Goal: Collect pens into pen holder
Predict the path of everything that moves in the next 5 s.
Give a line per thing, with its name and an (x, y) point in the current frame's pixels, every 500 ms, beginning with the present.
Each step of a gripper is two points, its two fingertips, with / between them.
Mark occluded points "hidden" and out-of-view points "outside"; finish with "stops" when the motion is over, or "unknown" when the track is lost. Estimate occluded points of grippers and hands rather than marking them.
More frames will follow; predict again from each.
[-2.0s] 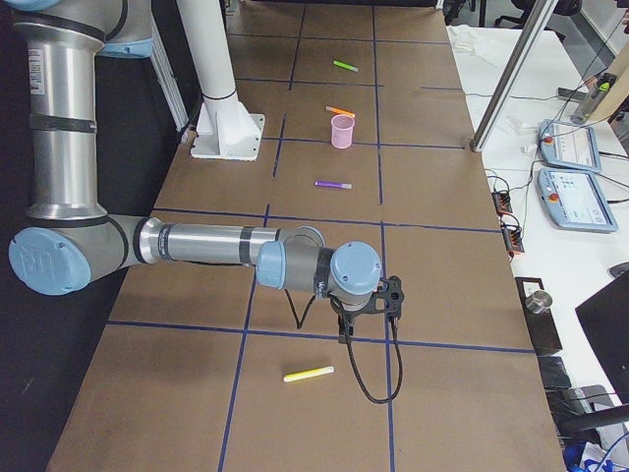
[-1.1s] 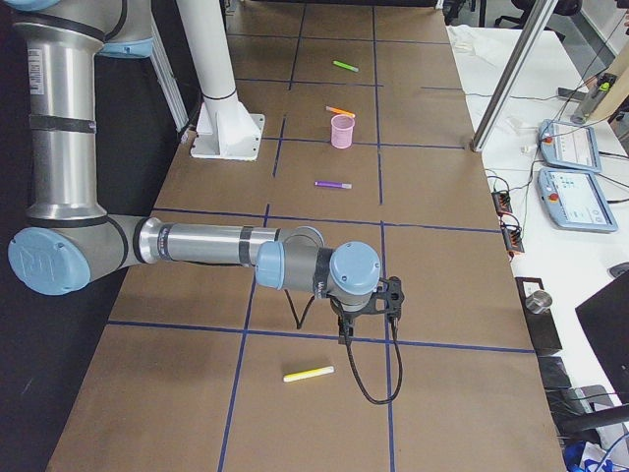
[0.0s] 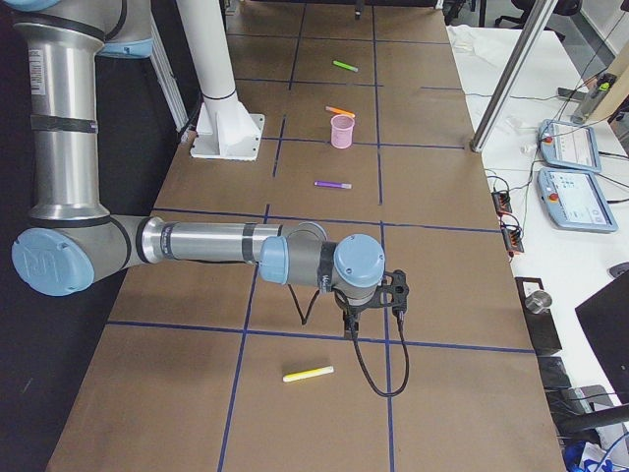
green pen: (345, 66) (345, 66) (345, 66) (345, 66) (345, 66) (345, 66) (344, 66) (348, 63) (354, 57) (357, 68) (360, 83)
robot's left gripper: (359, 13)/(355, 20) (359, 42)/(356, 50) (357, 60)/(355, 68) (357, 62)/(355, 70) (355, 64)/(353, 71) (352, 66)/(350, 71) (350, 68)/(350, 69) (352, 62)/(352, 63) (362, 56)/(362, 58) (369, 78)/(368, 78) (372, 94)/(372, 93)
robot's right gripper: (351, 291)/(350, 328) (360, 285)/(360, 322) stops

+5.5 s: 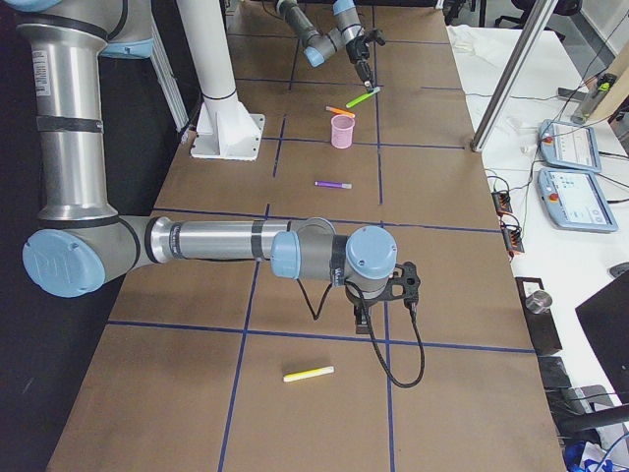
green pen: (363, 97) (360, 105) (357, 113) (354, 120) (348, 126) (343, 133) stops
robot's left gripper: (372, 95)/(370, 94) (370, 100)/(369, 99) (362, 109)/(360, 109) (363, 110)/(359, 110) (368, 102)/(359, 104) (371, 72)/(363, 76) (365, 44)/(359, 48) (359, 36)/(353, 41) stops
robot's right gripper: (360, 286)/(361, 323) (360, 286)/(360, 323) (359, 287)/(359, 324) (359, 287)/(359, 323) (361, 285)/(362, 321) (361, 291)/(364, 327) (346, 320)/(350, 356) (324, 353)/(329, 388) (317, 351)/(324, 384) (316, 354)/(322, 386) (315, 362)/(319, 385)

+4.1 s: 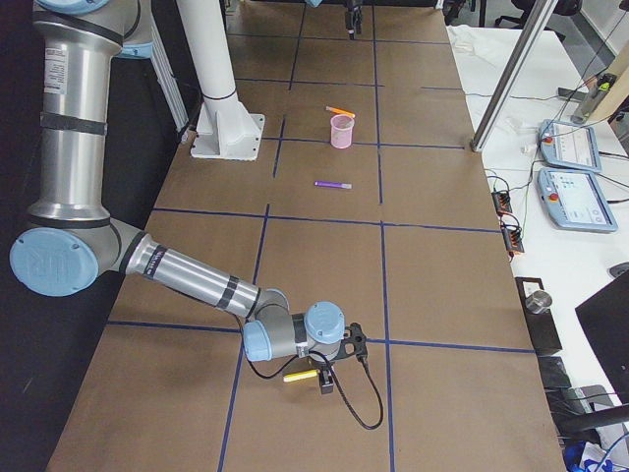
yellow pen: (309, 374) (309, 374) (309, 374) (312, 368) (333, 330) (354, 292) (376, 212) (398, 133) (380, 114) (358, 102) (346, 98)
robot's left gripper: (358, 36)/(352, 41) (357, 36)/(350, 41) (357, 36)/(350, 41) (357, 35)/(350, 40) (357, 35)/(350, 40) (359, 35)/(350, 40) (360, 44)/(350, 50) (358, 58)/(347, 63) (359, 65)/(348, 70) stops
robot's right gripper: (317, 351)/(324, 384) (316, 355)/(321, 387) (315, 364)/(318, 383) (317, 366)/(319, 373) (330, 346)/(332, 352) (363, 286)/(365, 291) (397, 203)/(399, 208) (409, 126)/(411, 130) (379, 89)/(382, 93) (353, 86)/(355, 89) (351, 90)/(354, 93)

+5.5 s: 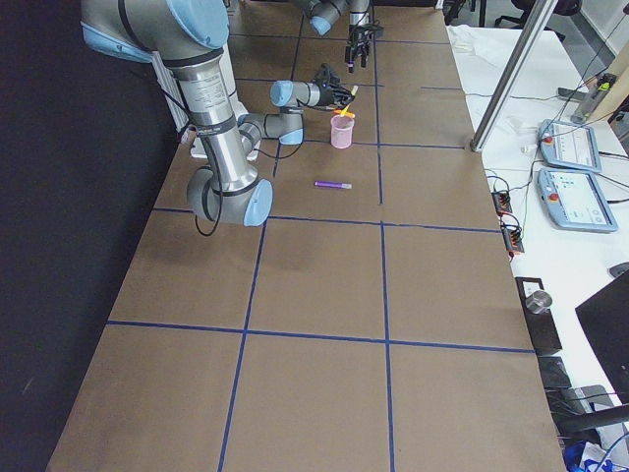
yellow pen: (348, 103) (345, 117) (341, 131) stops
robot's left gripper: (361, 69)/(350, 74) (361, 69)/(350, 74) (359, 76)/(347, 80) (355, 83)/(343, 89) (353, 94)/(342, 102) (349, 100)/(340, 108) (348, 104)/(340, 112) (348, 108)/(339, 116) (347, 111)/(341, 118) (345, 114)/(343, 116) (351, 106)/(350, 108)
robot's right gripper: (351, 95)/(354, 98) (349, 94)/(354, 101) (342, 80)/(356, 95) (350, 95)/(362, 108) (364, 121)/(371, 138) (369, 127)/(374, 146) (370, 128)/(375, 148) (370, 130)/(375, 149) stops

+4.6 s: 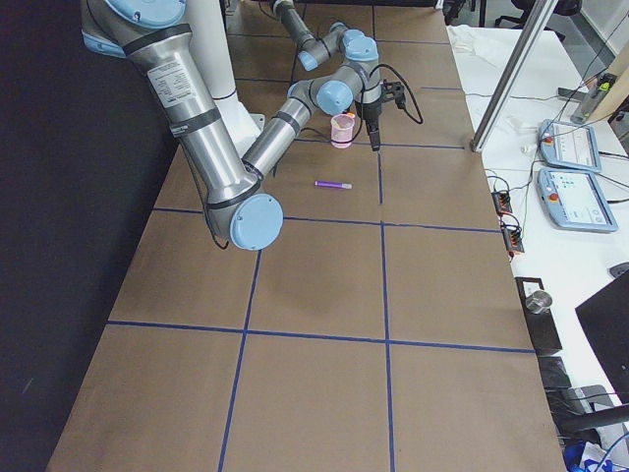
orange pen: (340, 112) hidden hidden hidden (354, 108) (351, 114) (347, 123) (343, 131) hidden hidden hidden
robot's left gripper: (345, 114)/(343, 116) (355, 101)/(353, 103) (368, 89)/(366, 90) (371, 98)/(368, 99) (362, 102)/(359, 102) (351, 108)/(348, 108) (350, 109)/(337, 109) (355, 104)/(339, 103) (367, 95)/(354, 92) (373, 76)/(363, 71) (372, 66)/(363, 62)
robot's right gripper: (371, 131)/(375, 150) (369, 135)/(374, 154) (369, 136)/(373, 156) (369, 136)/(373, 156) (369, 136)/(373, 156) (369, 136)/(373, 156) (368, 137)/(373, 156) (367, 137)/(371, 157) (357, 138)/(361, 156) (351, 161)/(353, 178) (343, 176)/(344, 193)

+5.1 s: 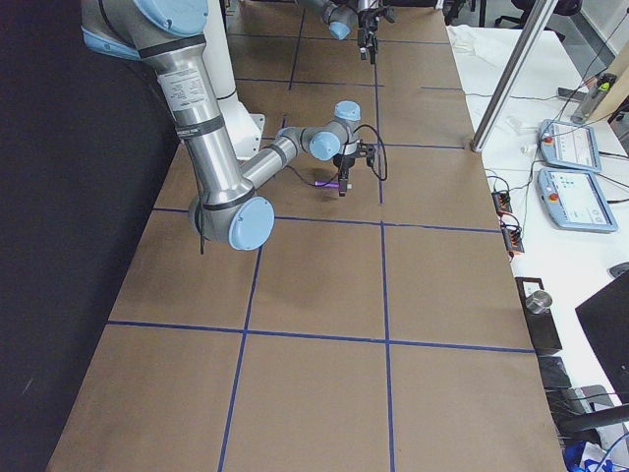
purple pen: (333, 185) (333, 185) (333, 185) (335, 184) (338, 180) (349, 147) (360, 114) (360, 110) (360, 106) (359, 105) (353, 117)
robot's right gripper: (341, 178)/(341, 195) (334, 181)/(334, 196) (334, 182)/(334, 193) (336, 183)/(336, 192) (341, 180)/(341, 183) (356, 142)/(357, 145) (364, 109)/(365, 112) (362, 94)/(364, 97) (360, 96)/(361, 99) (361, 101)/(362, 104) (358, 104)/(359, 107)

